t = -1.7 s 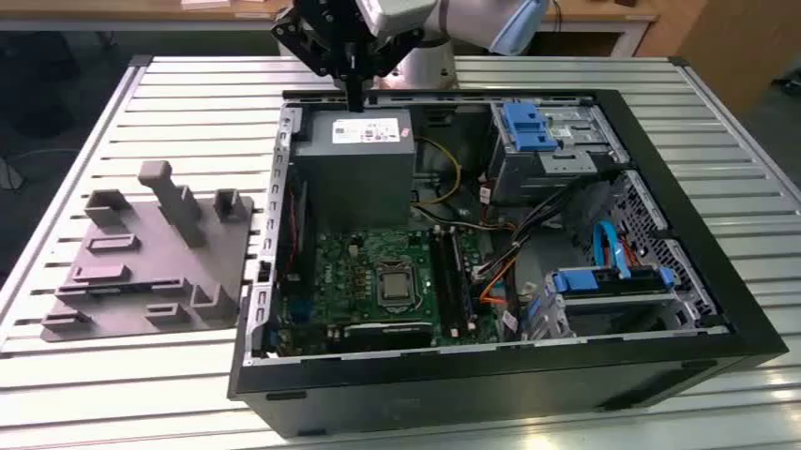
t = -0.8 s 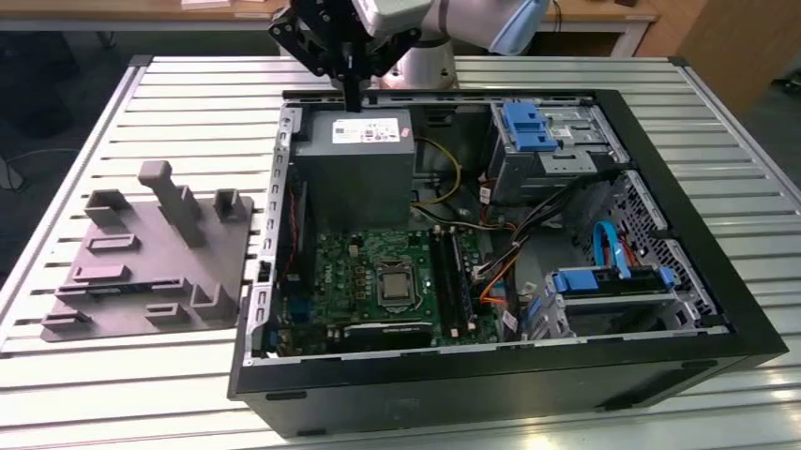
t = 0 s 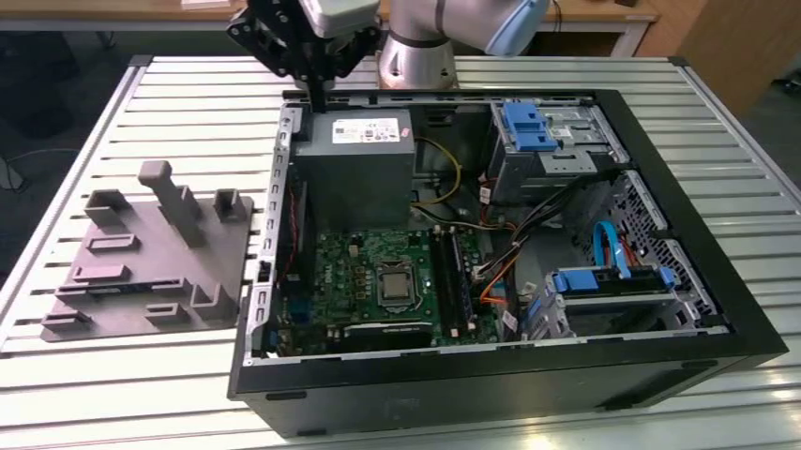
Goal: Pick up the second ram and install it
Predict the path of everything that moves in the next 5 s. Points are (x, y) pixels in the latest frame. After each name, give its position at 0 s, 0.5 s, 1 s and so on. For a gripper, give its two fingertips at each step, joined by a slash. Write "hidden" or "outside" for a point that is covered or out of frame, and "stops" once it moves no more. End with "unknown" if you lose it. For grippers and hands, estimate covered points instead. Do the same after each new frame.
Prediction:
gripper: (319, 117)/(319, 117) (300, 118)/(299, 118) (290, 118)/(290, 118) (280, 119)/(279, 119) (272, 120)/(271, 120) (267, 121)/(267, 121) (262, 122)/(262, 122) (259, 122)/(259, 122) (258, 123)/(257, 123) (255, 124)/(254, 124) (250, 127)/(249, 127)

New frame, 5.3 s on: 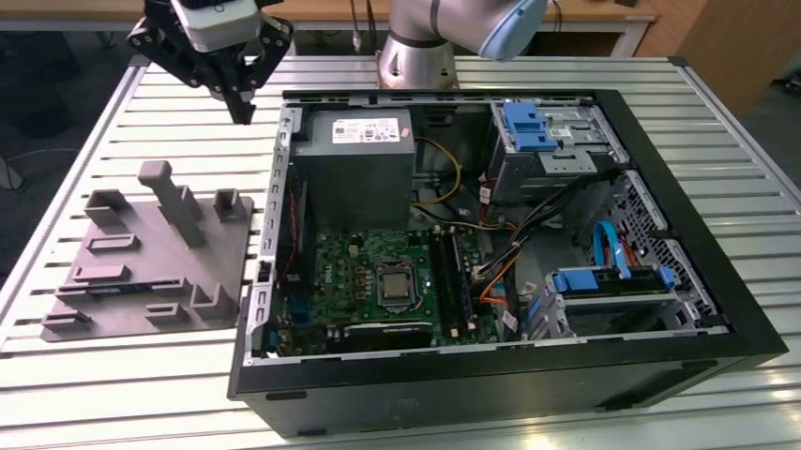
gripper: (246, 129)/(246, 129) (241, 132)/(241, 132) (237, 134)/(237, 134) (235, 135)/(234, 135) (232, 136)/(232, 136) (230, 138)/(229, 138) (226, 140)/(225, 140) (223, 143)/(223, 143) (221, 146)/(221, 146) (218, 152)/(217, 152) (208, 158)/(207, 158)

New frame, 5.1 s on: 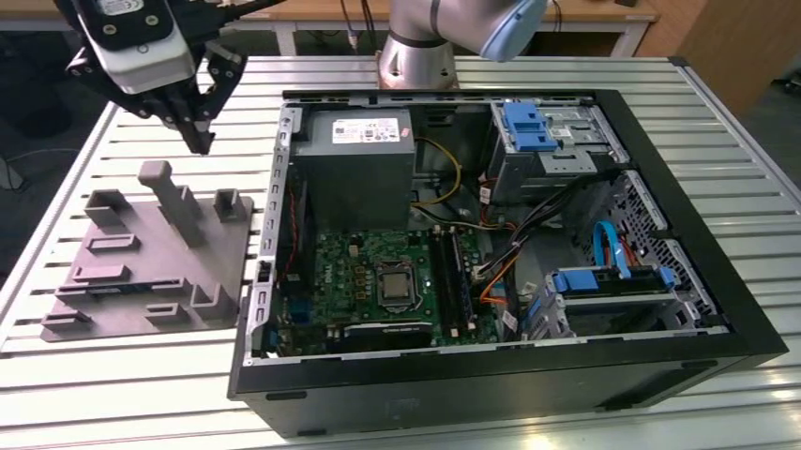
gripper: (206, 159)/(205, 159) (193, 165)/(193, 165) (177, 172)/(176, 172) (165, 179)/(165, 179) (158, 185)/(157, 185) (147, 192)/(147, 192) (137, 198)/(136, 198) (132, 200)/(132, 200) (129, 202)/(128, 202) (125, 204)/(124, 204) (122, 205)/(121, 205)

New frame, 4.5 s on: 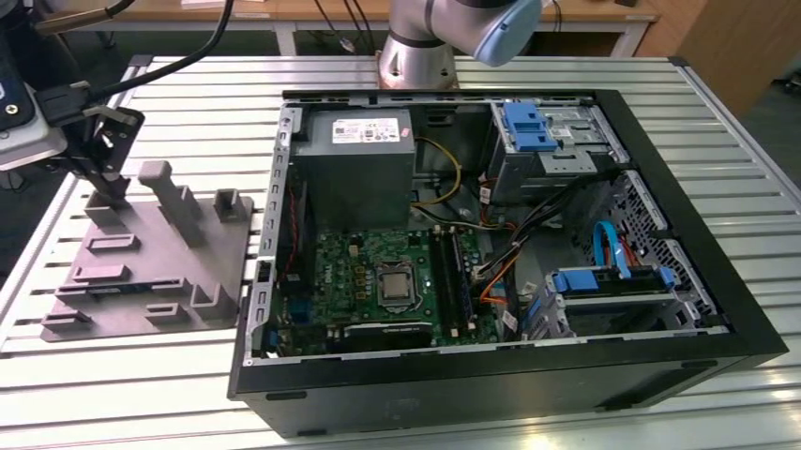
gripper: (125, 204)/(124, 204) (122, 205)/(121, 205) (118, 208)/(117, 208) (114, 212)/(114, 212) (112, 215)/(111, 215) (109, 220)/(109, 220) (110, 226)/(109, 226) (102, 232)/(101, 232) (99, 237)/(99, 237) (104, 242)/(103, 242) (107, 247)/(106, 248)

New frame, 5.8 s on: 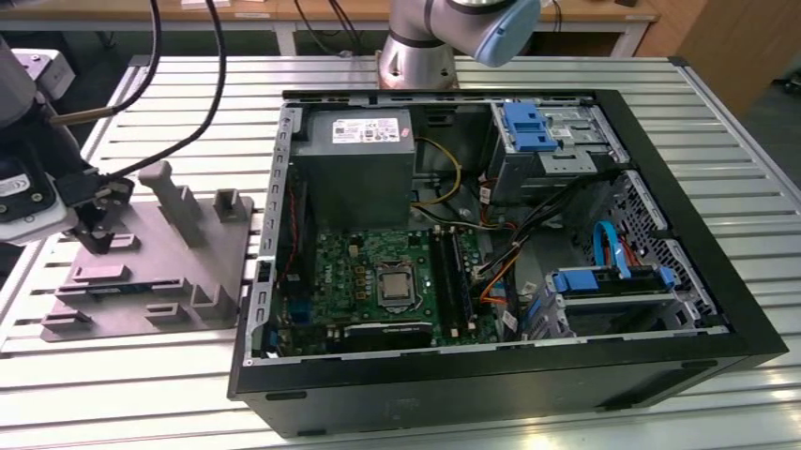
gripper: (111, 257)/(110, 257) (114, 263)/(113, 263) (116, 269)/(115, 269) (119, 275)/(118, 275) stops

